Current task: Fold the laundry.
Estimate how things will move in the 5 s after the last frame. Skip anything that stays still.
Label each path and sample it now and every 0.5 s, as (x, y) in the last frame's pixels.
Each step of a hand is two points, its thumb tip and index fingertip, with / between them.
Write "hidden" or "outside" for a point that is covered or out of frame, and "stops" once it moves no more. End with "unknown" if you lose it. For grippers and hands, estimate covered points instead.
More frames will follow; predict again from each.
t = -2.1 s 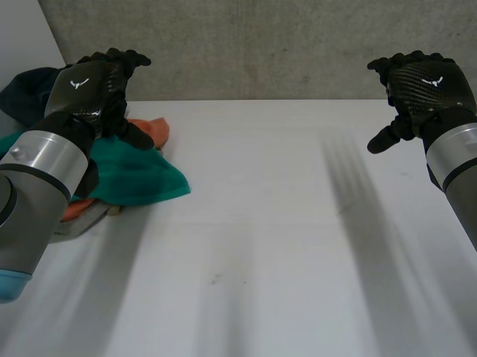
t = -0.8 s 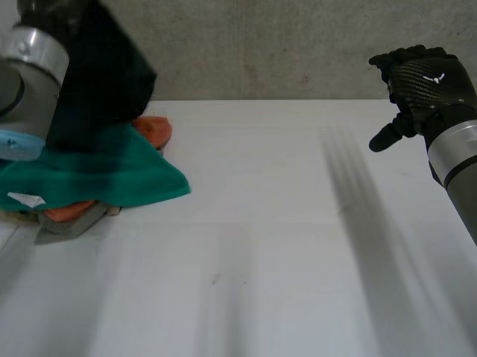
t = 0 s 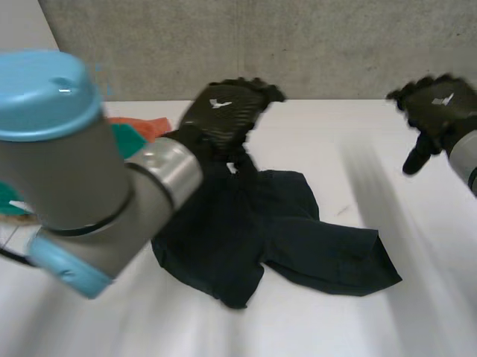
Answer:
dark navy shorts: (250, 223) (250, 223) (250, 223) (268, 206) (248, 213) (235, 219) (250, 223) (275, 229) (301, 234) (313, 238) (314, 241)
left robot hand: (254, 181)/(283, 98) (191, 257)/(218, 194) (230, 302)/(255, 237) (196, 210)/(216, 154) (187, 167)/(199, 107) (192, 262)/(208, 194) (194, 301)/(215, 232) (192, 268)/(217, 195) (190, 234)/(220, 158) (221, 265)/(250, 197) (274, 338)/(299, 287)
right robot hand: (407, 171)/(388, 97) (345, 239)/(304, 178) (310, 208)/(269, 164) (339, 166)/(312, 136) (329, 194)/(306, 144) (345, 229)/(310, 176) (371, 222)/(333, 182) (380, 197)/(350, 164) (390, 172)/(366, 146) (393, 168)/(372, 144) (392, 177)/(371, 153)

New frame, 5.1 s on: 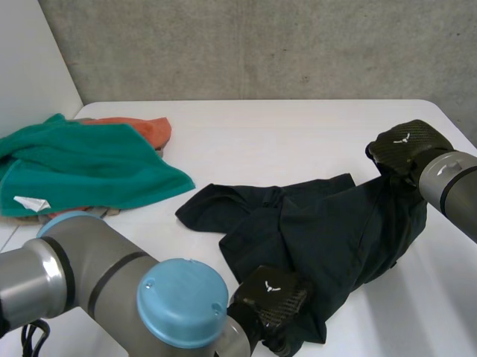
dark navy shorts: (315, 242) (324, 222) (302, 190) (274, 125) (263, 138) (278, 222) (290, 213) (294, 198) (299, 203) (288, 207) (271, 211)
left robot hand: (285, 353)/(309, 305) (250, 253)/(273, 201) (158, 151)/(171, 119) (161, 80)/(172, 52) (161, 143)/(181, 109) (177, 273)/(207, 233) (212, 193)/(230, 160) (217, 161)/(232, 114) (211, 178)/(226, 117) (201, 181)/(215, 112) (203, 183)/(217, 110)
right robot hand: (392, 178)/(370, 155) (406, 164)/(385, 141) (417, 147)/(394, 120) (387, 96)/(369, 61) (373, 142)/(357, 105) (382, 250)/(362, 220) (373, 202)/(357, 177) (378, 188)/(361, 146) (404, 214)/(389, 174) (341, 230)/(322, 194) (257, 237)/(230, 191)

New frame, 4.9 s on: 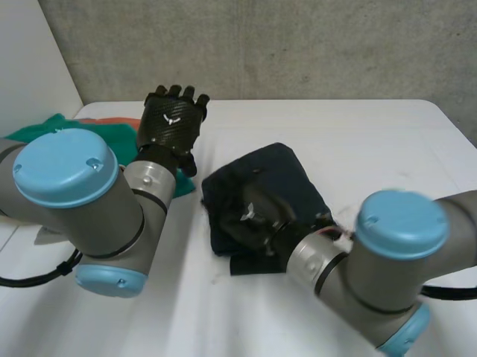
dark navy shorts: (270, 210) (277, 214) (279, 218) (273, 217) (294, 190) (378, 146) (447, 142) (450, 152) stops
green towel: (82, 167) (82, 167) (82, 167) (82, 167) (82, 167) (82, 167) (82, 167) (82, 167) (82, 167) (113, 144) (200, 123)
orange towel: (108, 160) (108, 160) (108, 160) (108, 160) (108, 160) (108, 160) (108, 160) (108, 160) (108, 160) (130, 145) (199, 136)
left robot hand: (192, 173)/(204, 98) (248, 222)/(266, 156) (250, 226)/(277, 159) (259, 207)/(309, 126) (268, 208)/(329, 126) (289, 190)/(353, 100) (310, 193)/(379, 97) (273, 179)/(328, 88) (180, 125)/(201, 46) (120, 128)/(135, 81) (200, 89)/(204, 48)
right robot hand: (242, 242)/(215, 199) (316, 220)/(291, 159) (336, 228)/(322, 172) (340, 230)/(330, 178) (343, 206)/(328, 170) (374, 159)/(370, 128) outside outside (408, 170)/(380, 103) (385, 219)/(346, 156) (399, 211)/(365, 146)

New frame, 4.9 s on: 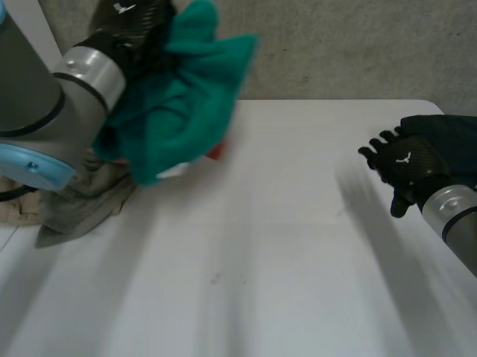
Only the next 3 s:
green towel: (175, 98) (300, 225) (298, 225) (348, 193) (398, 161) (423, 153) (410, 182)
orange towel: (173, 115) (302, 219) (302, 219) (302, 219) (302, 219) (264, 193) (168, 128)
left robot hand: (175, 62)/(179, 26) (298, 197)/(306, 138) (209, 196)/(225, 132) (231, 214)/(251, 150) (253, 232)/(277, 168) (208, 187)/(227, 133) (60, 49)/(63, 19)
right robot hand: (397, 214)/(360, 150) (407, 196)/(386, 127) (347, 216)/(319, 147) outside outside outside outside

